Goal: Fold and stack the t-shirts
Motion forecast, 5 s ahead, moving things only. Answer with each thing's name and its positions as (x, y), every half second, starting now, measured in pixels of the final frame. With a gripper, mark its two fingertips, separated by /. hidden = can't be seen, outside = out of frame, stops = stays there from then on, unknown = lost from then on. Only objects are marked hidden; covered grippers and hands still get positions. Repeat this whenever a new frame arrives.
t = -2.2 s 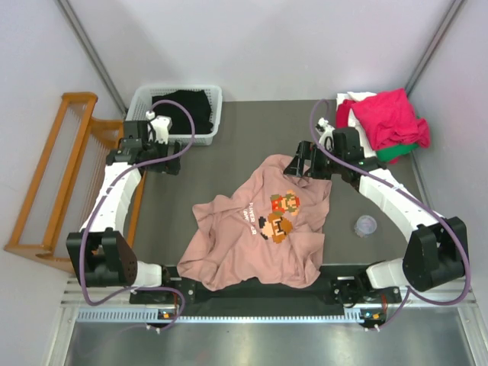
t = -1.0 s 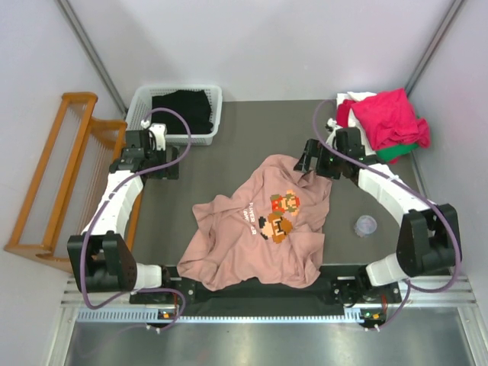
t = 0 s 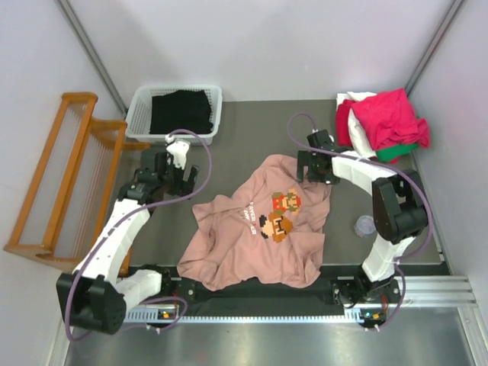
robot's left gripper: (167, 177)/(192, 186) (147, 155)/(176, 163) (160, 166)/(186, 174) (158, 179)/(183, 187) (161, 175)/(186, 183) (182, 184)/(204, 193) (193, 204)/(210, 211) (197, 217)/(207, 220) (199, 219)/(206, 220) (199, 221)/(205, 223) (195, 216)/(207, 219)
robot's right gripper: (301, 181)/(326, 182) (300, 139)/(330, 142) (277, 166)/(304, 160) (294, 171)/(320, 169) (290, 180)/(315, 178) (287, 178)/(310, 177) stops

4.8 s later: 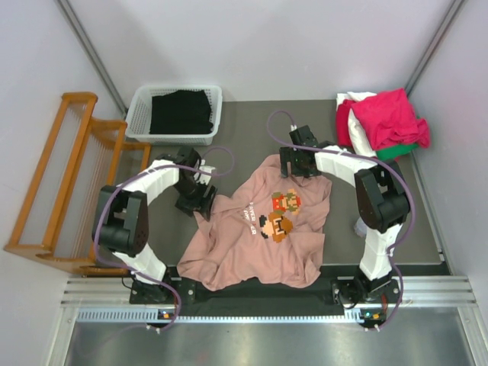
pink t-shirt with pixel print: (261, 227) (261, 227) (261, 227) (258, 226) (253, 221) (249, 215) (262, 201) (280, 186) (272, 191) (264, 195) (260, 201)
robot's left gripper: (193, 215)/(209, 220) (195, 218)/(208, 221) (201, 220)/(201, 220) (187, 201)/(187, 201) (186, 197)/(186, 197) (164, 162)/(164, 162) (136, 146)/(136, 146) (124, 149)/(124, 149) (155, 161)/(155, 161) (164, 147)/(164, 147) (171, 169)/(171, 169)
robot's right gripper: (285, 176)/(307, 175) (285, 176)/(307, 175) (285, 176)/(307, 175) (293, 171)/(298, 171) (300, 163)/(300, 163) (325, 143)/(325, 143) (372, 129)/(372, 129) (403, 124)/(404, 124) (340, 135)/(340, 135) (327, 129)/(327, 129) (330, 154)/(330, 154)

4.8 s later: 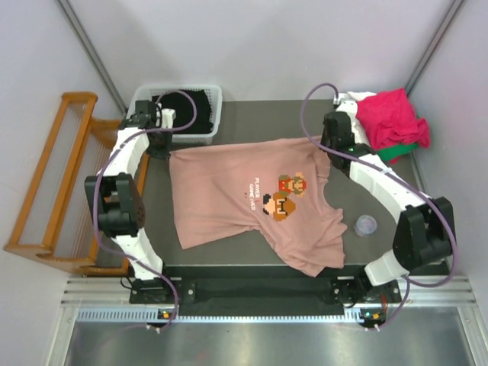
pink t-shirt with pixel print: (258, 198) (262, 208) (265, 216) stops
robot's left gripper: (169, 159)/(169, 159) (167, 173)/(167, 173) (173, 182)/(173, 182) (164, 180)/(185, 189) (181, 179)/(201, 186) (186, 191)/(206, 197) (188, 188)/(206, 194) (187, 188)/(205, 194) (180, 194)/(199, 202) (167, 206)/(186, 216) (171, 212)/(187, 221)
robot's right gripper: (329, 139)/(329, 139) (334, 175)/(335, 175) (328, 167)/(342, 170) (311, 168)/(317, 169) (307, 170)/(318, 171) (308, 177)/(316, 178) (313, 182)/(313, 182) (316, 197)/(322, 197) (305, 198)/(326, 198) (298, 198)/(318, 198) (296, 198)/(316, 198)

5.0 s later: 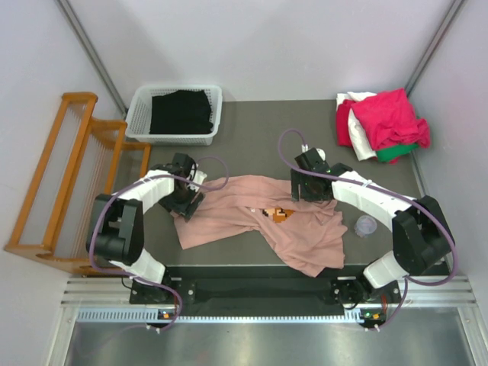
pink t-shirt with pixel print: (265, 217) (265, 217) (265, 217) (265, 217) (266, 216) (270, 209) (278, 214) stops
robot's left gripper: (171, 211)/(187, 220) (169, 205)/(185, 212) (175, 207)/(181, 210) (176, 207)/(180, 209) (176, 205)/(180, 207) (161, 133)/(161, 133) (170, 152)/(174, 153) (192, 170)/(208, 178) (235, 175)/(246, 185) (242, 174)/(252, 182) (245, 187)/(255, 194)
robot's right gripper: (296, 198)/(316, 198) (296, 197)/(315, 197) (298, 198)/(316, 197) (293, 209)/(308, 207) (301, 209)/(301, 209) (315, 135)/(315, 135) (339, 121)/(339, 121) (320, 154)/(320, 154) (314, 160)/(314, 160) stops

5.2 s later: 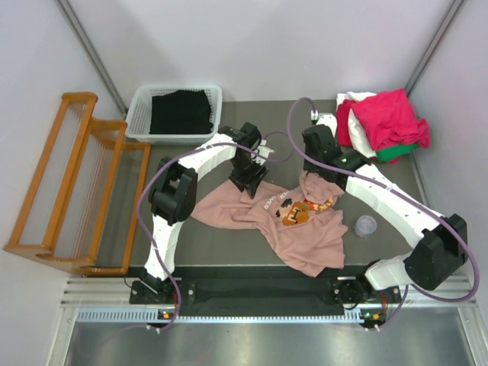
pink t-shirt with pixel print: (278, 218) (278, 218) (278, 218) (278, 218) (278, 218) (278, 218) (273, 209) (265, 193) (274, 201) (262, 217) (249, 219)
robot's left gripper: (244, 191)/(253, 198) (245, 190)/(254, 196) (250, 184)/(258, 189) (246, 185)/(255, 190) (246, 185)/(254, 190) (250, 193)/(250, 193) (229, 151)/(229, 151) (178, 127)/(178, 127) (126, 156)/(126, 156) (150, 170)/(150, 170) (179, 160)/(179, 160)
robot's right gripper: (311, 161)/(311, 161) (310, 161)/(311, 161) (310, 162)/(310, 162) (310, 164)/(310, 164) (310, 164)/(310, 164) (310, 164)/(310, 164) (314, 153)/(314, 153) (346, 141)/(346, 141) (441, 158)/(441, 158) (369, 158)/(369, 158) (337, 138)/(337, 138)

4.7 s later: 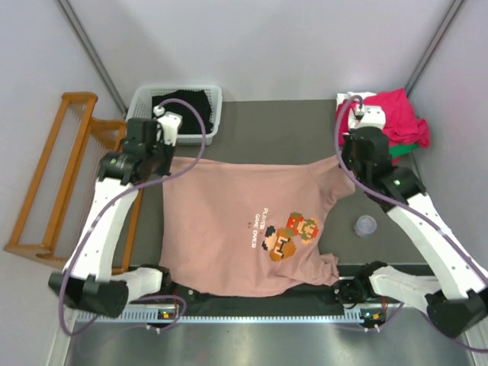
pink t-shirt with pixel print: (248, 224) (250, 215) (253, 205) (254, 203) (253, 209) (253, 212) (253, 205) (253, 204) (253, 207) (253, 210) (254, 212)
robot's left gripper: (167, 164)/(167, 164) (182, 148)/(182, 148) (175, 138)/(175, 138) (178, 141)/(178, 141) (180, 155)/(180, 155) (183, 164)/(183, 164) (168, 161)/(168, 161) (176, 134)/(176, 134) (180, 159)/(180, 159) (185, 157)/(185, 157) (181, 182)/(191, 184)
robot's right gripper: (347, 149)/(347, 150) (339, 120)/(339, 120) (328, 137)/(328, 137) (325, 145)/(326, 145) (331, 164)/(332, 164) (333, 167)/(334, 167) (320, 138)/(320, 138) (325, 137)/(325, 137) (326, 155)/(326, 155) (323, 175)/(323, 175) (318, 191)/(323, 191)

